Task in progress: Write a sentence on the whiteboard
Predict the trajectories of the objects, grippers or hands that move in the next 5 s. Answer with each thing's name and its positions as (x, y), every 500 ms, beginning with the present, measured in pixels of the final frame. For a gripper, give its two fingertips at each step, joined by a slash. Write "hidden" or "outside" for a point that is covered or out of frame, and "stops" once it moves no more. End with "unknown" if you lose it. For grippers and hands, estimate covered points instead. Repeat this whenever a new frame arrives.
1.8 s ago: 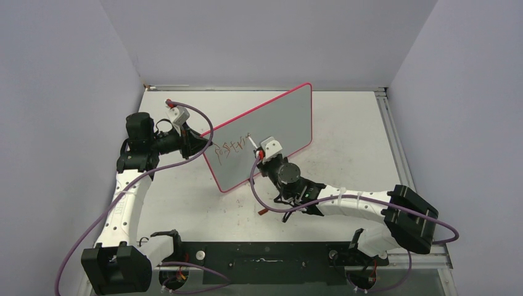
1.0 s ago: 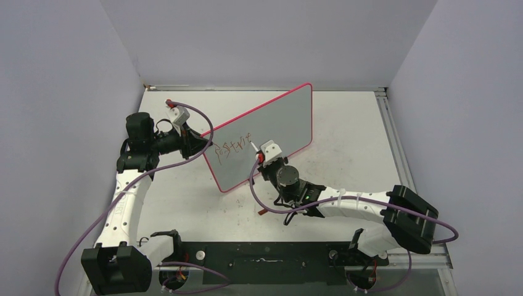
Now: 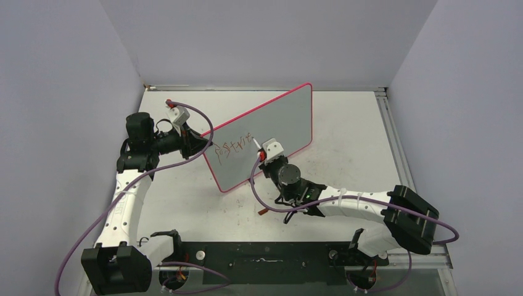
white marker pen: (258, 146) (261, 148) (264, 141) (263, 141) (257, 159) (259, 157) (267, 147) (270, 142) stops
robot's right gripper: (260, 151)/(264, 149) (264, 154)/(267, 152) (266, 146)/(269, 144) (265, 146)/(269, 145) (259, 164)/(262, 162) (258, 166)/(261, 164) (268, 153)/(272, 150) (273, 147)/(276, 145) stops

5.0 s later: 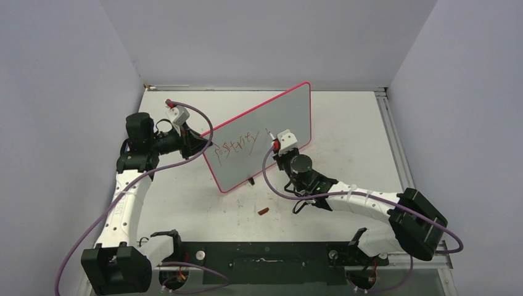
white marker pen: (273, 140) (275, 135) (276, 140) (278, 134) (280, 132) (284, 132) (283, 132) (282, 132) (284, 133) (284, 130) (283, 127)
robot's right gripper: (276, 145)/(279, 143) (276, 140)/(280, 138) (278, 146)/(282, 144) (280, 138)/(284, 136) (283, 138)/(287, 136) (287, 138)/(290, 136) (285, 138)/(289, 136) (284, 137)/(288, 135) (285, 141)/(289, 140) (288, 135)/(292, 134) (284, 133)/(288, 132)

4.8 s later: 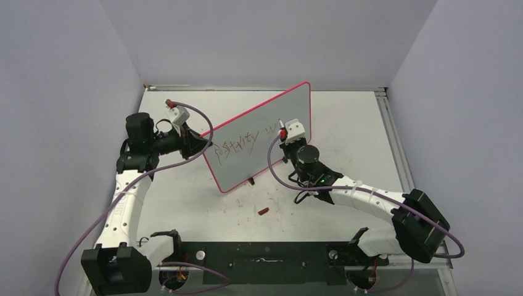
white marker pen: (283, 128) (285, 127) (286, 126) (287, 127) (287, 130) (288, 126) (292, 124) (294, 126) (299, 124) (301, 120) (299, 119)
robot's right gripper: (285, 133)/(288, 132) (286, 132)/(290, 130) (289, 132)/(293, 130) (290, 136)/(293, 134) (290, 136)/(294, 135) (291, 132)/(295, 130) (294, 129)/(298, 127) (295, 133)/(299, 132) (301, 128)/(305, 127) (303, 123)/(307, 122) (300, 123)/(303, 122)

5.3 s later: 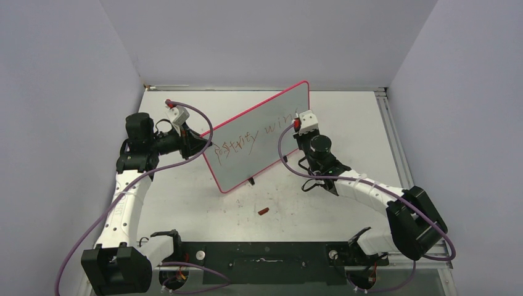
white marker pen: (298, 120) (298, 122) (298, 122) (296, 124) (289, 137) (281, 150) (274, 155) (268, 156) stops
robot's right gripper: (299, 126)/(303, 125) (300, 129)/(304, 128) (300, 130)/(304, 129) (298, 133)/(302, 131) (301, 130)/(305, 129) (285, 151)/(288, 148) (273, 163)/(276, 161) (270, 161)/(273, 158) (267, 165)/(269, 162) (268, 164)/(271, 162) (270, 159)/(272, 157)

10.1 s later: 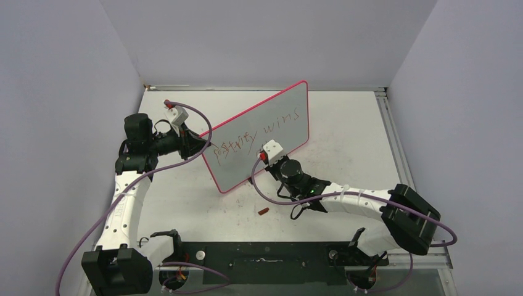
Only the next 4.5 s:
white marker pen: (265, 155) (265, 155) (265, 159) (267, 158) (269, 156) (274, 154) (278, 151) (283, 151) (288, 150) (293, 150)
robot's left gripper: (210, 141)/(211, 143) (210, 141)/(211, 142) (210, 141)/(211, 142) (210, 141)/(211, 142) (210, 141)/(210, 142) (210, 141)/(211, 142) (210, 141)/(211, 142) (210, 141)/(211, 142) (209, 140)/(210, 143) (197, 132)/(212, 148)
robot's right gripper: (270, 158)/(273, 155) (270, 160)/(273, 157) (271, 165)/(274, 162) (273, 161)/(276, 158) (274, 161)/(277, 159) (279, 161)/(283, 159) (282, 159)/(285, 157) (282, 159)/(285, 157) (283, 160)/(287, 158) (292, 157)/(295, 155)

